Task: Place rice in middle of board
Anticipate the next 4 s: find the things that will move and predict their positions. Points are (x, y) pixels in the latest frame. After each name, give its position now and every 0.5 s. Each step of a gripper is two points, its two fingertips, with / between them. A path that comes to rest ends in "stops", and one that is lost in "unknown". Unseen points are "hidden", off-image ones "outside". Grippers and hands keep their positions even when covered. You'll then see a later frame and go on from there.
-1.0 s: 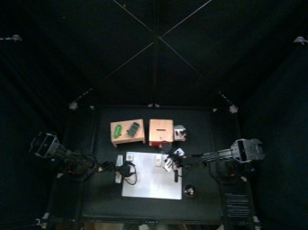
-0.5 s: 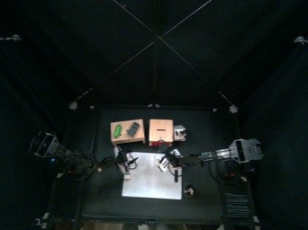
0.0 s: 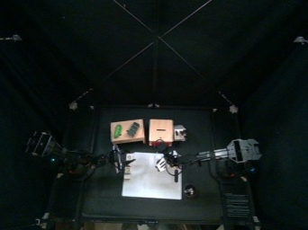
robot's right gripper: (155, 164)/(161, 159) (152, 162)/(160, 157) (153, 160)/(162, 155) (153, 160)/(161, 156) (153, 161)/(161, 157) (152, 161)/(161, 157) (152, 161)/(160, 158) (149, 160)/(157, 158) (145, 169)/(153, 167)

